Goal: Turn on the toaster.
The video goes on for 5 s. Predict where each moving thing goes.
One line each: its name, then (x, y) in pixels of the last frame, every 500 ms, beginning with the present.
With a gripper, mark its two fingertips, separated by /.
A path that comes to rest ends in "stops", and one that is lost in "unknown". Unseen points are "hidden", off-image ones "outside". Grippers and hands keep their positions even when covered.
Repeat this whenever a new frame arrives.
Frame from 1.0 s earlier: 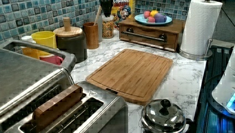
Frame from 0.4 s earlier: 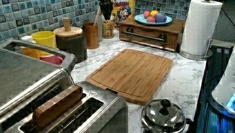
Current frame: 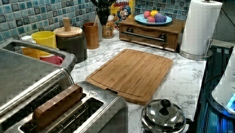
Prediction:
brown wooden toast block: (58, 108) (58, 108) (58, 108) (58, 108) (58, 108) (58, 109) (58, 111) (59, 113) (59, 114) (59, 115) (59, 119)
black robot gripper: (103, 25)/(105, 24) (104, 51)/(106, 50) (104, 68)/(107, 67) (106, 72)/(108, 71) (107, 77)/(109, 76) (108, 82)/(110, 81) (108, 88)/(111, 86) (109, 94)/(112, 92) (109, 98)/(112, 96) (109, 99)/(112, 97) (109, 102)/(112, 100)

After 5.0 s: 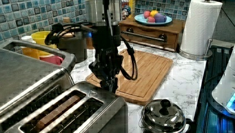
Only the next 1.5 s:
black robot gripper: (109, 102)/(112, 100) (107, 106)/(110, 104) stops

